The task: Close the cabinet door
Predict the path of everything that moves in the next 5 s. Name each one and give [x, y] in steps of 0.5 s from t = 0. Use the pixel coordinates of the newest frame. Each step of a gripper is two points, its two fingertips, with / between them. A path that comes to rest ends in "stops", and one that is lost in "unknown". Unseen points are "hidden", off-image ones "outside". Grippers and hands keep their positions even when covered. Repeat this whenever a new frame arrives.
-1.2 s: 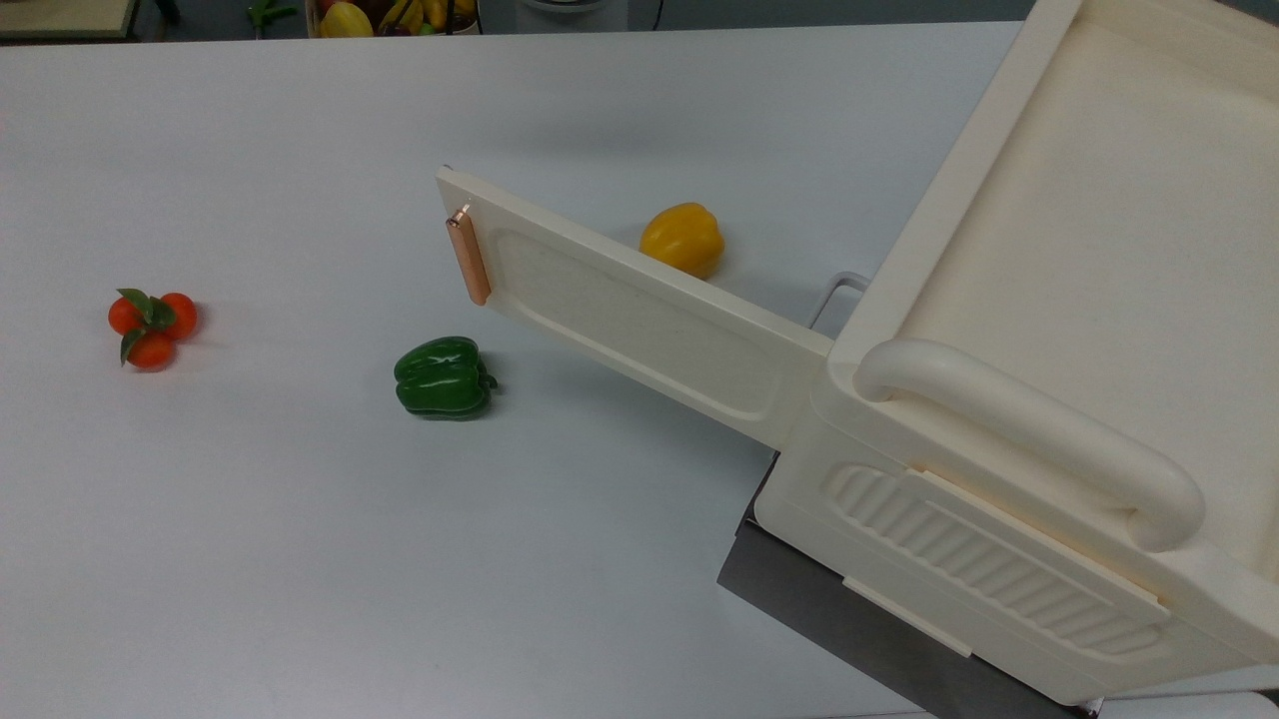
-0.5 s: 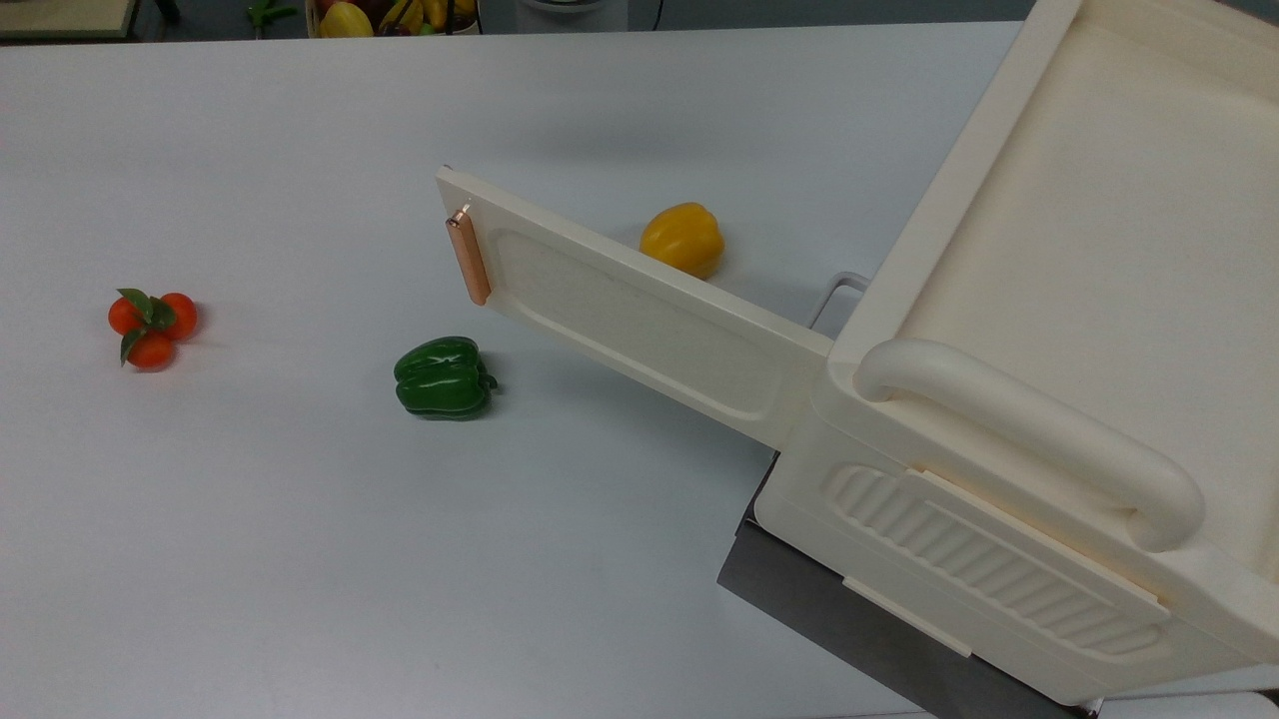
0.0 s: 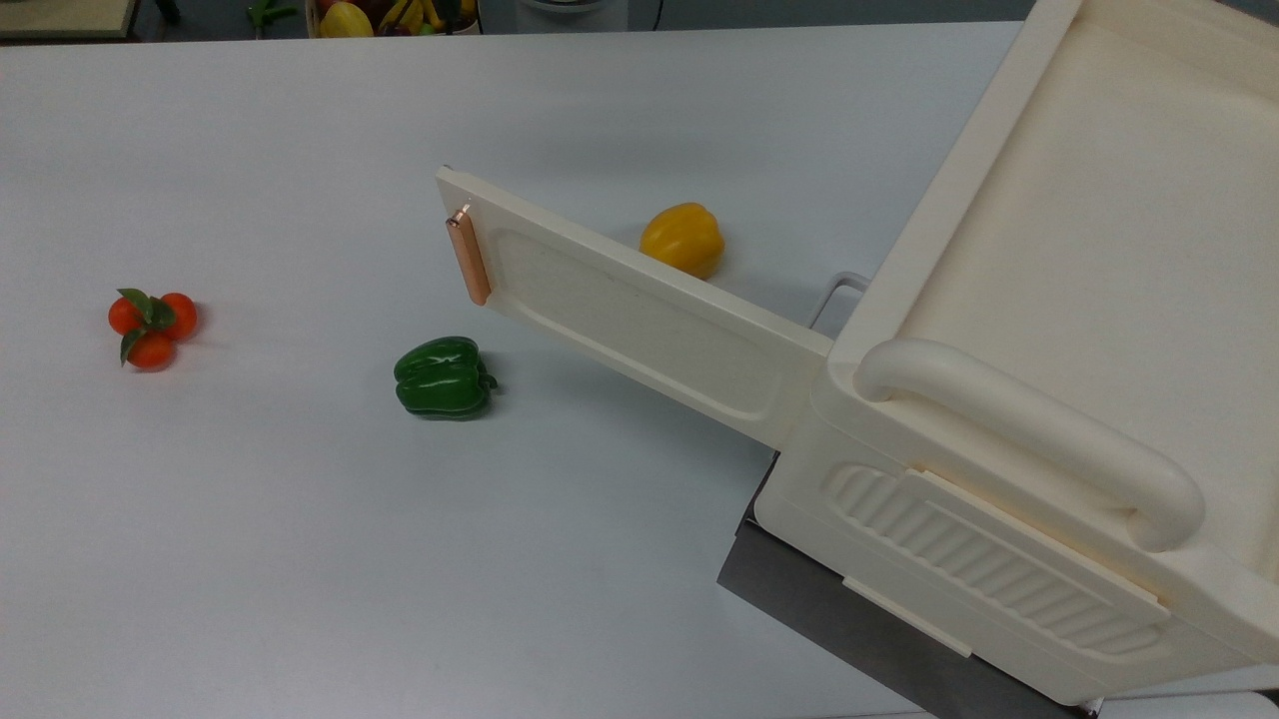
cream cabinet door with copper handle: [632, 318] [632, 318] [632, 318] [632, 318] [637, 310] [655, 295] [686, 274] [732, 253] [797, 241] [862, 236] [900, 244]
gripper: [440, 14]/[446, 13] [399, 77]/[400, 77] [319, 185]/[319, 185] [393, 271]/[393, 271] [455, 280]/[455, 280] [517, 267]/[518, 267] [584, 246]/[585, 246] [668, 217]/[669, 216] [768, 194]/[769, 193] [860, 165]/[861, 165] [930, 151]/[931, 150]

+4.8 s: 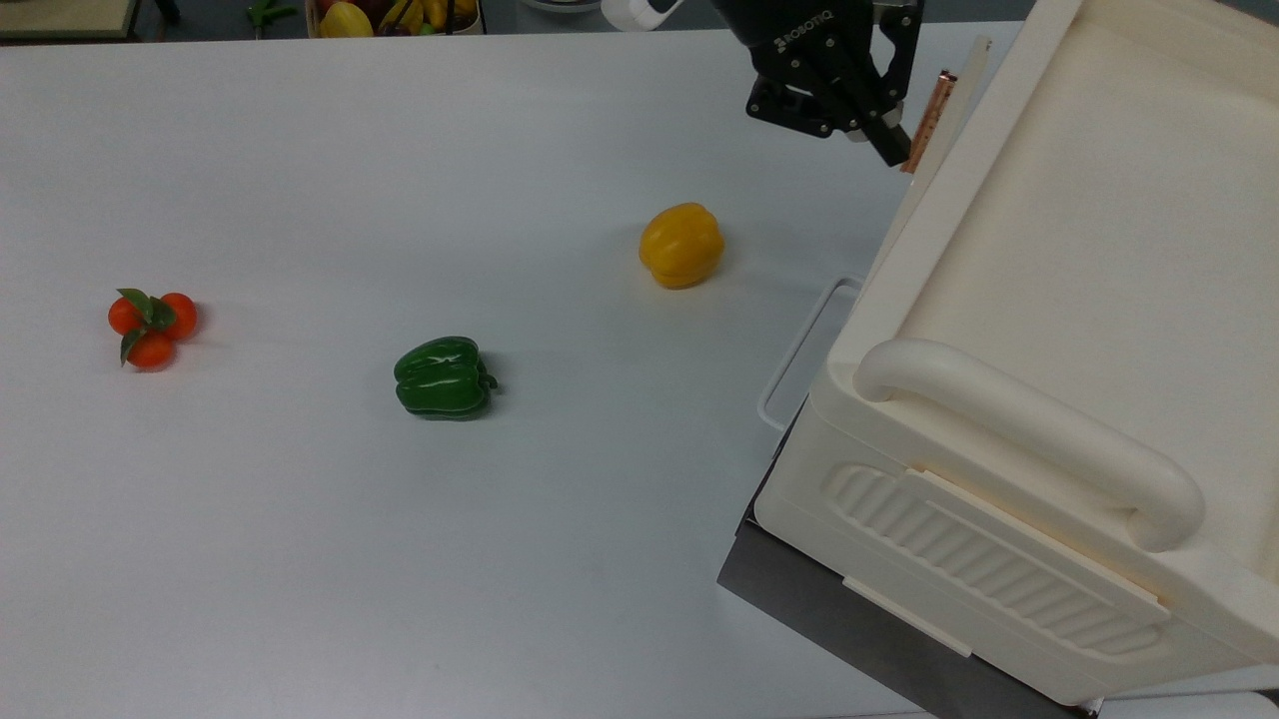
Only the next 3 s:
gripper: [907, 155]/[908, 154] [960, 150]/[962, 150] [945, 155]/[946, 154] [718, 120]/[778, 105] [516, 13]/[628, 15] [448, 1]/[563, 4] [457, 20]/[576, 11]

